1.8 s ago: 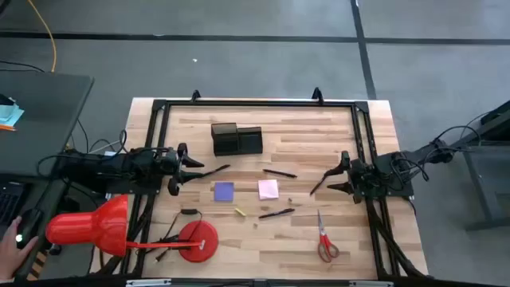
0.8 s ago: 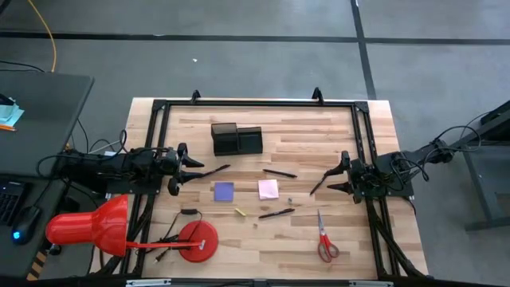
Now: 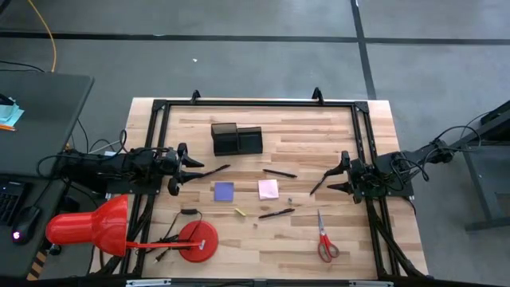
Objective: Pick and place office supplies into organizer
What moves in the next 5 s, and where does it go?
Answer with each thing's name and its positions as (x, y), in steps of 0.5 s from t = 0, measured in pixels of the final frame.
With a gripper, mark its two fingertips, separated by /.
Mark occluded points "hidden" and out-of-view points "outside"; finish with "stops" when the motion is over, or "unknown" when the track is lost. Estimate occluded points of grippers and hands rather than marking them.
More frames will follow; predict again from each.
robot's left gripper: (204, 167)/(203, 174) (205, 167)/(204, 175) (204, 152)/(206, 160) (210, 172)/(208, 181) (225, 184)/(222, 192) (234, 201)/(231, 209) (238, 204)/(234, 213) (242, 207)/(238, 215) stops

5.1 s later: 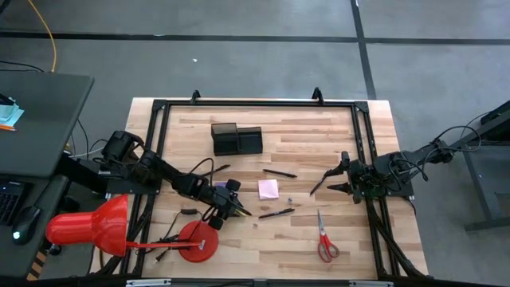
yellow eraser: (240, 212) (240, 212) (240, 212) (241, 207) (242, 193) (238, 166) (228, 148) (226, 144) (225, 142) (222, 150) (222, 150)
robot's left gripper: (243, 209)/(239, 216) (242, 210)/(240, 215) (242, 212)/(241, 213) (244, 207)/(244, 207) (244, 193)/(244, 194) (234, 164)/(234, 165) (226, 146)/(227, 147) (223, 143)/(223, 144) (222, 141)/(225, 145) (223, 142)/(227, 150) (224, 163)/(226, 172)

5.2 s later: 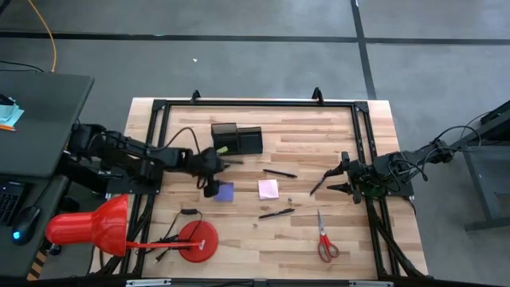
purple sticky note pad: (224, 191) (224, 191) (224, 191) (224, 191) (226, 192) (226, 194) (226, 195) (226, 195) (226, 196) (227, 194) (237, 183)
robot's left gripper: (224, 170)/(226, 184) (222, 179)/(222, 199) (223, 180)/(222, 200) (225, 180)/(224, 200) (225, 181)/(224, 201) (226, 183)/(225, 203) (226, 185)/(225, 205) (225, 187)/(224, 207) (224, 189)/(224, 206) (226, 189)/(227, 203) (239, 178)/(240, 191)

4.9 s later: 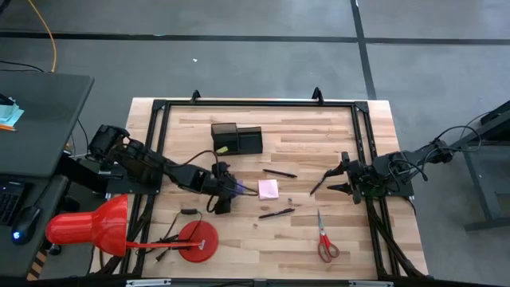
purple sticky note pad: (234, 187) (246, 164) (250, 142) (251, 137) (250, 137) (248, 139) (248, 140) (247, 140) (245, 139) stops
robot's left gripper: (235, 181)/(236, 194) (245, 159)/(248, 171) (247, 139)/(255, 146) (245, 138)/(255, 141) (244, 135)/(253, 138) (245, 137)/(255, 139) (245, 138)/(254, 141) (240, 135)/(256, 140) (234, 133)/(250, 135) stops

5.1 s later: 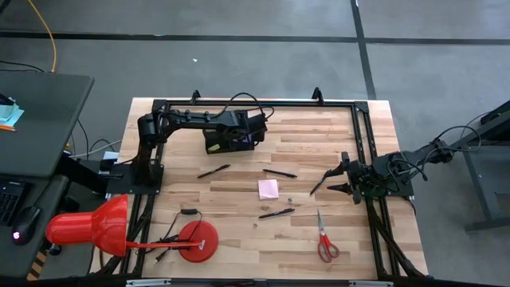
robot's left gripper: (234, 132)/(251, 134) (232, 134)/(249, 137) (251, 145)/(263, 159) (259, 179)/(260, 200) (265, 188)/(263, 208) (264, 183)/(265, 203) (266, 182)/(268, 201) (267, 180)/(270, 200) (267, 180)/(269, 199) (266, 180)/(269, 198) (264, 178)/(270, 190)

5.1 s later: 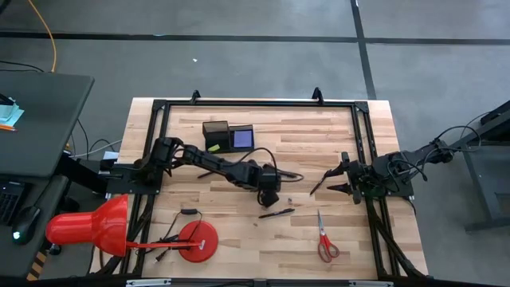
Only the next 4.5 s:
robot's left gripper: (262, 177)/(269, 188) (253, 171)/(265, 178) (250, 155)/(264, 157) (241, 138)/(255, 137) (235, 135)/(249, 135) (235, 137)/(248, 137) (233, 137)/(248, 138) (233, 135)/(252, 136) (250, 146)/(262, 162) (266, 179)/(271, 198)

